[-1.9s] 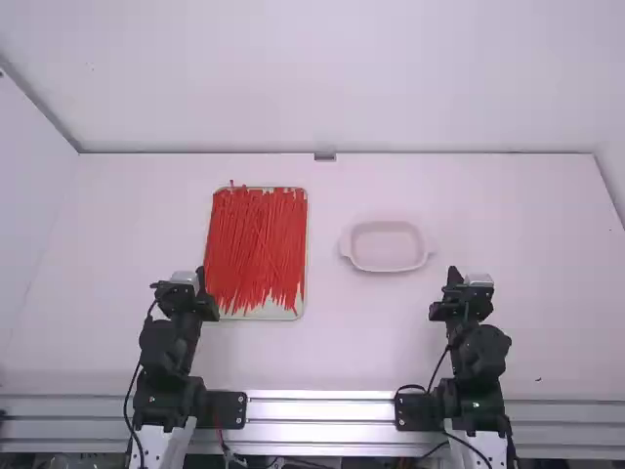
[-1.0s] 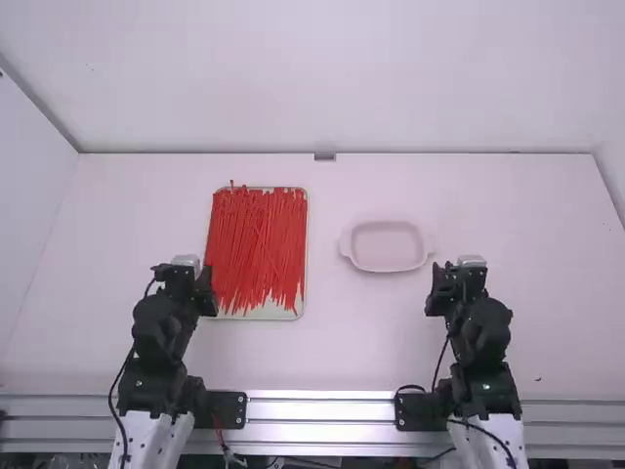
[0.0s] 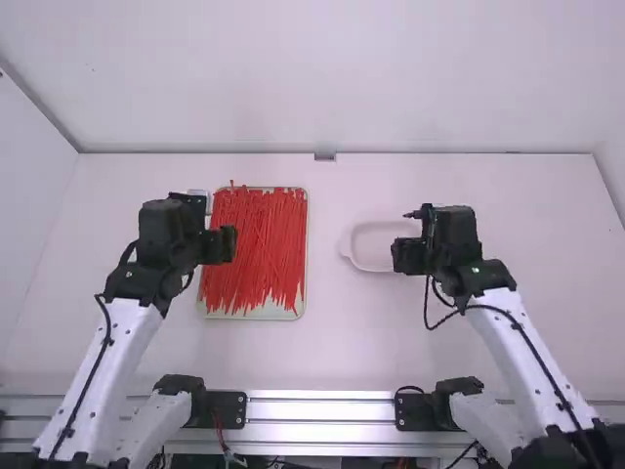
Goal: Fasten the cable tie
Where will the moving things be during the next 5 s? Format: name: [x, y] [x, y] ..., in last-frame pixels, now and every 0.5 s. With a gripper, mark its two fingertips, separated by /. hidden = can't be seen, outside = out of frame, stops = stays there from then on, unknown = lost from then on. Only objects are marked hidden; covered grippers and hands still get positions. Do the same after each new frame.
robot's left gripper: [204, 231]/[238, 232] [214, 227]/[253, 230] [220, 228]/[258, 231] [218, 214]/[257, 216] [217, 185]/[256, 185] [233, 191]/[266, 191] [245, 192]/[261, 192] [250, 205]/[260, 205] [250, 204]/[255, 204] stops
robot's right gripper: [391, 248]/[424, 246] [387, 252]/[426, 251] [379, 256]/[416, 255] [367, 248]/[403, 243] [360, 236]/[396, 229] [359, 241]/[394, 234] stops

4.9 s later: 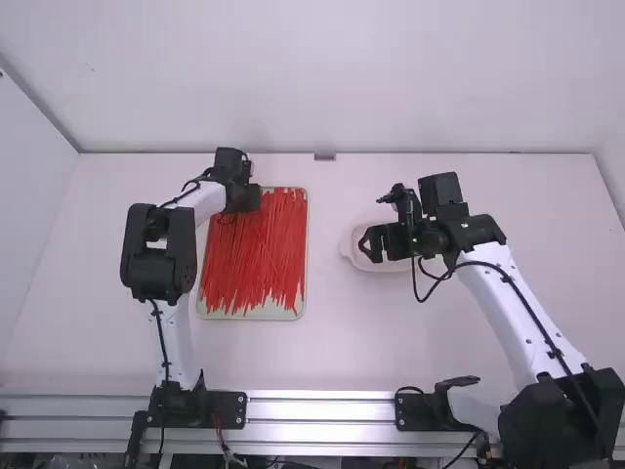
red cable tie: [229, 237] [229, 237] [229, 237] [229, 237] [230, 224] [237, 216] [243, 209] [242, 222] [262, 236] [286, 225] [306, 222]
robot's left gripper: [250, 200]/[255, 200] [250, 202]/[255, 202] [250, 205]/[255, 205] [252, 204]/[253, 204] [247, 175]/[247, 174] [238, 128]/[239, 128] [252, 130]/[253, 130] [251, 166]/[252, 167] [269, 175]/[270, 175] [293, 159]/[294, 159] [309, 144]/[310, 144]
robot's right gripper: [360, 244]/[395, 237] [360, 244]/[395, 237] [360, 241]/[396, 233] [361, 241]/[396, 233] [361, 241]/[396, 233] [361, 240]/[396, 233] [361, 240]/[396, 232] [356, 238]/[390, 230] [328, 232]/[357, 216] [313, 216]/[341, 200] [297, 210]/[324, 194]

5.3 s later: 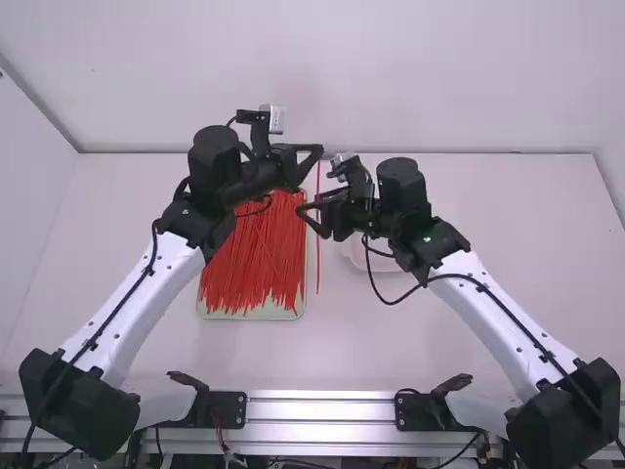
red cable tie: [318, 221] [318, 219] [321, 214] [353, 196] [344, 204] [335, 211] [327, 217] [329, 215] [328, 214] [329, 214] [313, 194]
robot's left gripper: [320, 149]/[321, 149] [320, 149]/[321, 149] [305, 143]/[319, 146] [277, 121]/[291, 144] [303, 136]/[303, 183] [312, 146]/[308, 193] [329, 163]/[327, 193] [328, 168]/[328, 179] [330, 171]/[329, 178] [333, 174]/[333, 174] [304, 147]/[304, 147]
robot's right gripper: [297, 210]/[314, 199] [310, 204]/[313, 202] [313, 204]/[313, 204] [345, 187]/[345, 187] [341, 195]/[341, 195] [323, 210]/[323, 210] [318, 214]/[318, 214] [319, 213]/[319, 213] [318, 212]/[318, 212] [318, 212]/[318, 211] [331, 230]/[330, 193]

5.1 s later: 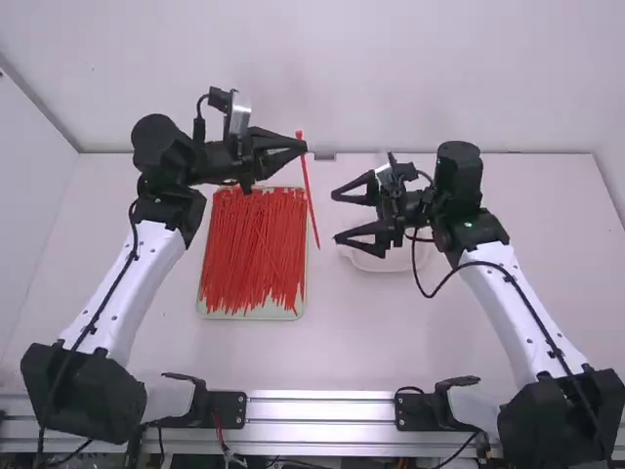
red cable tie: [309, 190] [316, 199] [313, 203] [316, 210] [322, 212] stops
robot's left gripper: [305, 145]/[305, 145] [313, 147]/[313, 147] [309, 143]/[309, 143] [313, 148]/[313, 148] [318, 151]/[318, 151] [321, 154]/[321, 154] [320, 157]/[320, 157] stops
robot's right gripper: [336, 238]/[332, 198] [332, 248]/[338, 217] [341, 254]/[341, 205] [347, 261]/[343, 206] [324, 272]/[318, 240] [328, 258]/[326, 242] [326, 253]/[325, 244] [325, 250]/[325, 248] stops

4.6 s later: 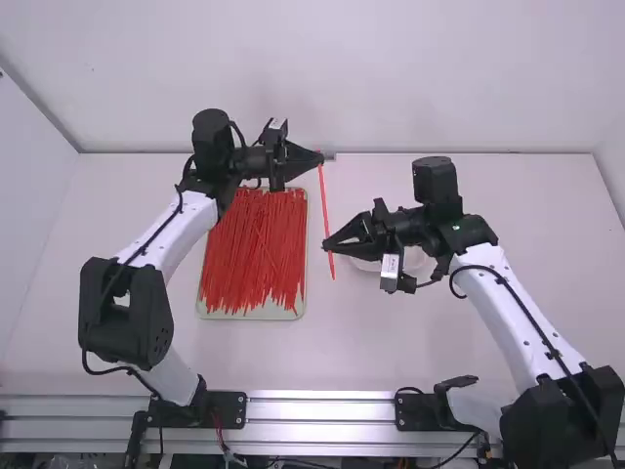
red cable tie: [326, 215] [325, 211] [323, 192] [323, 180] [324, 172] [325, 172] [323, 175] stops
robot's left gripper: [324, 159]/[324, 159] [324, 160]/[324, 160] [322, 167]/[322, 167] [322, 164]/[322, 164] [322, 141]/[322, 141] [322, 142]/[322, 142] [322, 145]/[322, 145] [322, 151]/[322, 151] [323, 150]/[323, 150] stops
robot's right gripper: [325, 247]/[325, 247] [325, 245]/[325, 245] [324, 222]/[324, 222] [323, 218]/[323, 218] [328, 191]/[328, 191] [324, 199]/[324, 199] [322, 196]/[322, 196] stops

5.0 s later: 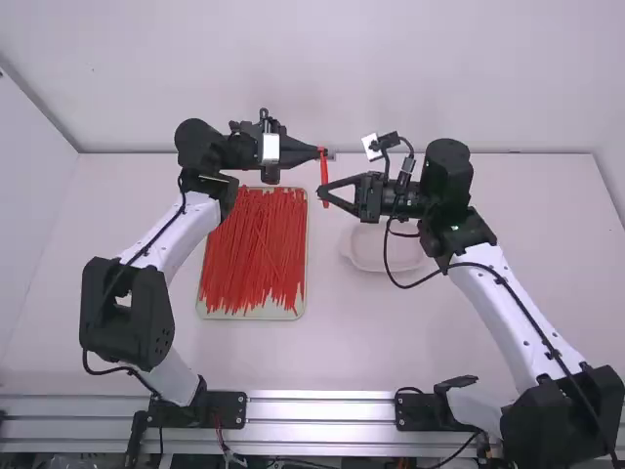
red cable tie: [324, 178] [326, 178] [327, 177] [329, 176] [333, 175] [332, 176] [332, 183] [340, 191] stops
robot's left gripper: [327, 152]/[327, 152] [329, 154]/[329, 154] [332, 156]/[332, 156] [333, 163]/[333, 163] [338, 167]/[338, 167] [338, 170]/[338, 170] [338, 175]/[338, 175] [346, 182]/[346, 182] stops
robot's right gripper: [319, 192]/[319, 192] [321, 190]/[321, 190] [322, 187]/[322, 187] [325, 178]/[325, 178] [329, 174]/[329, 174] [332, 176]/[334, 174] [335, 175]/[342, 167] [335, 172]/[343, 164] [338, 168]/[341, 166] stops

